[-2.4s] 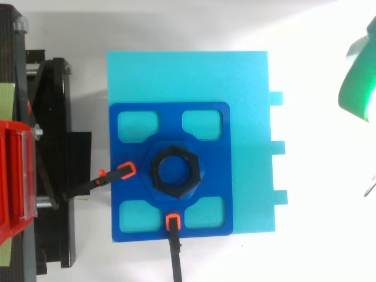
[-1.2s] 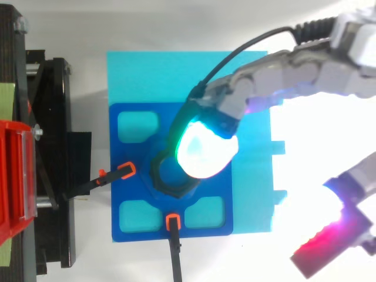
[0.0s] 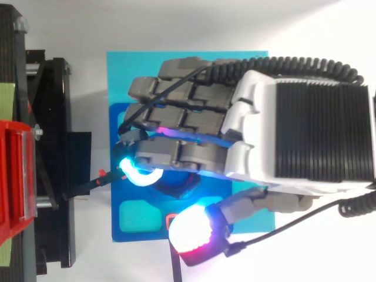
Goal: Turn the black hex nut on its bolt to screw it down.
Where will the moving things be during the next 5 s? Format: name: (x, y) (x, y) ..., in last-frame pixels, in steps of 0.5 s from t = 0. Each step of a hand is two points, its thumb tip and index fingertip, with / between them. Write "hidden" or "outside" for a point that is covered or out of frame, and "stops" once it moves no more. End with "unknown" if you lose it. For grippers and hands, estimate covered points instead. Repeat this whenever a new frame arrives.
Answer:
five-fingered robot hand: (183, 236)/(143, 173) (172, 240)/(134, 177) (152, 246)/(117, 179) (152, 248)/(121, 181) (154, 246)/(128, 181) (156, 244)/(134, 181) (161, 228)/(137, 169) (171, 215)/(142, 147) (173, 201)/(138, 131) (169, 224)/(129, 150) (164, 253)/(124, 178)

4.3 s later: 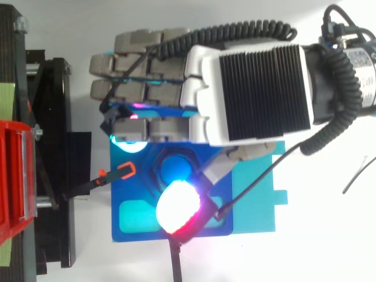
five-fingered robot hand: (172, 212)/(131, 139) (166, 241)/(126, 167) (161, 270)/(120, 195) (160, 278)/(121, 203) (164, 273)/(125, 198) (170, 257)/(133, 182) (180, 232)/(141, 161) (185, 212)/(144, 144) (168, 234)/(129, 158) (156, 272)/(121, 189) (163, 273)/(130, 195)

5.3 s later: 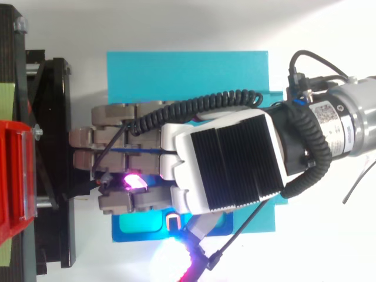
five-fingered robot hand: (167, 267)/(135, 188) (172, 255)/(140, 178) (181, 233)/(141, 165) (186, 222)/(142, 154) (171, 253)/(128, 174) (153, 277)/(112, 201) (167, 281)/(123, 213) (176, 281)/(131, 215) (178, 270)/(134, 201) (180, 257)/(138, 190) (188, 235)/(145, 172)

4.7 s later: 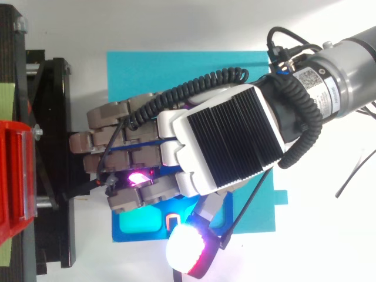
five-fingered robot hand: (182, 253)/(141, 187) (192, 223)/(148, 162) (201, 194)/(155, 137) (199, 193)/(151, 136) (181, 236)/(133, 171) (172, 254)/(126, 188) (168, 256)/(126, 192) (164, 258)/(127, 196) (164, 259)/(129, 198) (167, 256)/(131, 194) (172, 250)/(133, 189)

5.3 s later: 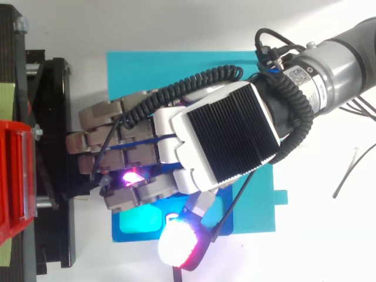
five-fingered robot hand: (175, 247)/(135, 187) (185, 227)/(138, 175) (195, 206)/(146, 159) (196, 210)/(146, 160) (189, 229)/(137, 174) (174, 263)/(123, 202) (176, 265)/(123, 209) (178, 255)/(124, 203) (182, 241)/(131, 190) (189, 220)/(140, 171) (200, 190)/(152, 144)

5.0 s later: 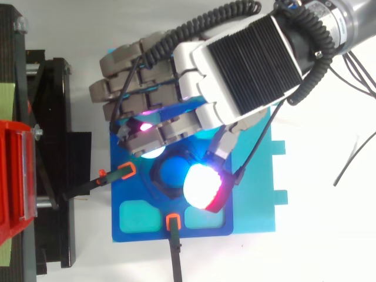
five-fingered robot hand: (200, 190)/(152, 144) (206, 175)/(152, 126) (179, 210)/(126, 154) (170, 227)/(122, 173) (166, 241)/(123, 190) (164, 252)/(125, 204) (172, 257)/(131, 210) (182, 256)/(128, 214) (193, 252)/(137, 208) (198, 242)/(144, 194) (203, 241)/(144, 186)

